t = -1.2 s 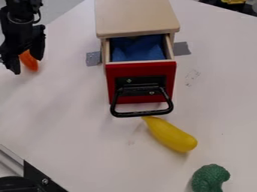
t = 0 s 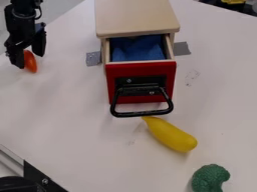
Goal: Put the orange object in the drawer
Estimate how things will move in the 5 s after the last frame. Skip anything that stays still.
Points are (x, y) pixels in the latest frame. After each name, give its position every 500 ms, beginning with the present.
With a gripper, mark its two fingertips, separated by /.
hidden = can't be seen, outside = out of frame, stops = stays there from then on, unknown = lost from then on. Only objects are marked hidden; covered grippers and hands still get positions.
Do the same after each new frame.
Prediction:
orange toy carrot: (29, 61) (30, 61) (32, 62) (37, 46) (63, 27) (93, 16) (120, 34) (128, 40) (131, 44) (135, 49) (138, 56)
black robot gripper: (21, 68)/(41, 56) (20, 67)/(38, 56) (23, 70)/(38, 60) (29, 55)/(43, 45) (53, 37)/(70, 26) (82, 27)/(102, 17) (109, 44)/(130, 35) (115, 48)/(137, 40) (121, 47)/(144, 38) (126, 46)/(151, 35) (125, 47)/(154, 34)

